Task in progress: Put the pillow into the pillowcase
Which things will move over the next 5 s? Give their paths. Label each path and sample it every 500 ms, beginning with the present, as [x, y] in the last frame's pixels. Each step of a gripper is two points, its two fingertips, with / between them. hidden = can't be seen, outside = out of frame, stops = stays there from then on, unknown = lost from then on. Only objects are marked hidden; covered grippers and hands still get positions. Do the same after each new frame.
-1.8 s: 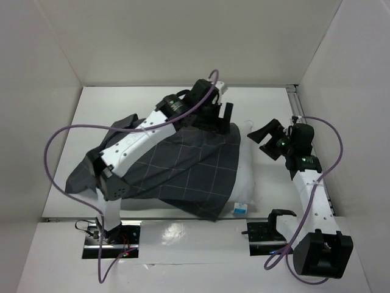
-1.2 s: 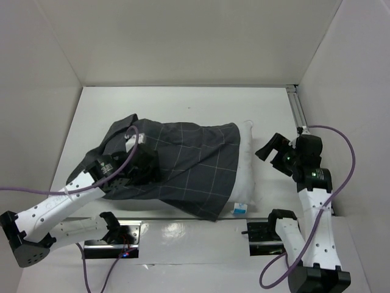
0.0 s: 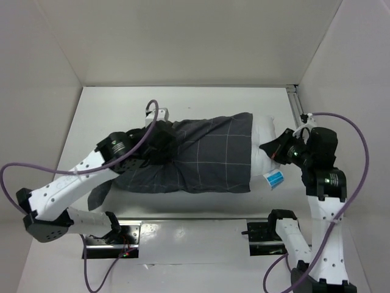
white pillow: [204, 154] [202, 169] [196, 143] [188, 185] [188, 188] [196, 156] [196, 146] [195, 145] [191, 140] [196, 129] [193, 143]
dark grey checked pillowcase: [178, 156] [170, 169] [169, 144] [160, 182] [159, 183] [172, 145] [170, 131] [169, 129] [164, 126] [161, 127] [157, 139]
robot's left gripper: [168, 154]/[168, 154] [164, 136]/[164, 136] [163, 108]/[181, 108] [167, 137]/[186, 140] [174, 148]/[174, 148] [199, 108]/[202, 108] [200, 147]/[218, 155] [200, 164]/[216, 172] [204, 158]/[204, 158] [215, 142]/[215, 142] [205, 143]/[205, 143]
robot's right gripper: [261, 146]/[261, 146] [264, 155]/[264, 155] [251, 113]/[266, 124] [245, 142]/[261, 152] [239, 158]/[239, 158] [251, 136]/[251, 136] [271, 127]/[285, 141] [248, 158]/[261, 170] [222, 171]/[223, 173] [235, 132]/[235, 132] [241, 146]/[241, 146]

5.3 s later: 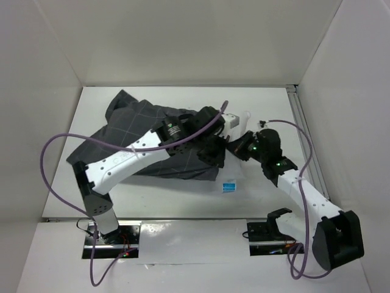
white pillow: [183, 143] [173, 169] [187, 141] [198, 128] [199, 130] [198, 129] [197, 126] [197, 126] [195, 126] [193, 127] [186, 147]
dark grey checked pillowcase: [151, 140] [146, 173] [171, 130] [187, 112] [186, 119] [183, 120] [182, 118] [182, 117] [180, 120] [177, 123] [167, 146]
robot's left gripper: [224, 166]/[224, 166] [232, 151]/[232, 151] [255, 158]/[255, 158] [240, 142]/[243, 143] [202, 167]/[206, 169] [172, 182]/[192, 189] [185, 181]/[203, 186] [192, 173]/[203, 175] [205, 174]/[205, 174] [216, 169]/[216, 169] [247, 152]/[247, 152]
robot's right gripper: [224, 146]/[224, 146] [214, 156]/[214, 156] [204, 170]/[204, 170] [225, 160]/[225, 160] [235, 154]/[235, 154] [232, 146]/[232, 146] [231, 141]/[231, 141] [231, 142]/[231, 142] [231, 141]/[231, 141] [236, 135]/[236, 135] [244, 133]/[244, 133]

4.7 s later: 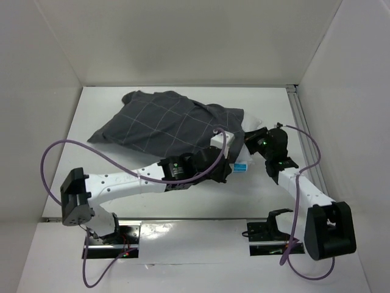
white pillow: [190, 130] [184, 156] [181, 159] [177, 157] [174, 157] [167, 154] [172, 158] [165, 172] hidden [168, 175] [168, 176]
dark grey checked pillowcase: [172, 127] [165, 155] [159, 154] [156, 151] [153, 150] [146, 147] [146, 158] [144, 174] [151, 172] [151, 175] [151, 176]
robot's left gripper: [231, 171]/[231, 171] [247, 121]/[247, 121] [214, 103]/[225, 104] [215, 122]/[233, 129] [200, 158]/[212, 161] [205, 158]/[205, 158] [228, 137]/[228, 137] [243, 143]/[243, 143] [260, 145]/[260, 145] [220, 127]/[229, 128] [222, 129]/[236, 131]
robot's right gripper: [235, 134]/[235, 134] [249, 132]/[249, 132] [241, 155]/[250, 165] [245, 148]/[258, 160] [242, 151]/[255, 159] [214, 167]/[215, 168] [215, 138]/[215, 138] [210, 153]/[210, 153] [205, 163]/[205, 163] [215, 165]/[215, 165] [215, 170]/[215, 170]

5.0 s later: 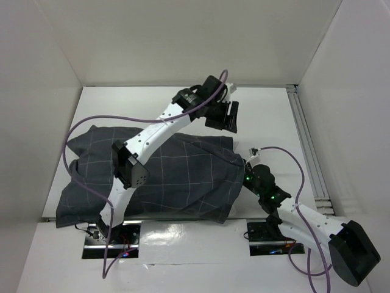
white pillow: [168, 176] [167, 176] [166, 174] hidden [178, 146] hidden hidden hidden hidden hidden hidden
dark grey checked pillowcase: [151, 176] [150, 176] [151, 172] [159, 161] [168, 140] [168, 135] [168, 134] [168, 134] [167, 131] [160, 136] [150, 145]
robot's left gripper: [222, 129]/[236, 131] [228, 146]/[228, 146] [229, 119]/[229, 119] [254, 125]/[254, 125] [233, 133]/[249, 138] [200, 190]/[217, 198] [206, 189]/[225, 195] [215, 186]/[218, 187] [210, 184]/[210, 184] [219, 182]/[219, 182] [237, 169]/[237, 169]
robot's right gripper: [215, 170]/[215, 170] [215, 171]/[215, 171] [216, 169]/[216, 169] [208, 170]/[208, 170] [222, 158]/[222, 158] [233, 141]/[243, 151] [247, 157]/[259, 168] [245, 160]/[257, 171] [235, 170]/[245, 177] [216, 161]/[216, 161] [193, 161]/[193, 161]

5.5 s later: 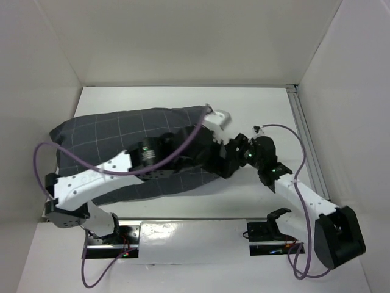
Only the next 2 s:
dark grey checked pillowcase: [140, 154] [141, 155] [145, 154] [194, 145] [201, 144]
robot's left gripper: [218, 154]/[239, 164] [128, 136]/[149, 130] [118, 152]/[137, 145] [127, 143]/[145, 136] [140, 141]/[156, 135]
robot's right gripper: [218, 149]/[227, 154] [220, 135]/[234, 141] [198, 133]/[198, 133] [257, 127]/[257, 127] [244, 113]/[263, 121]

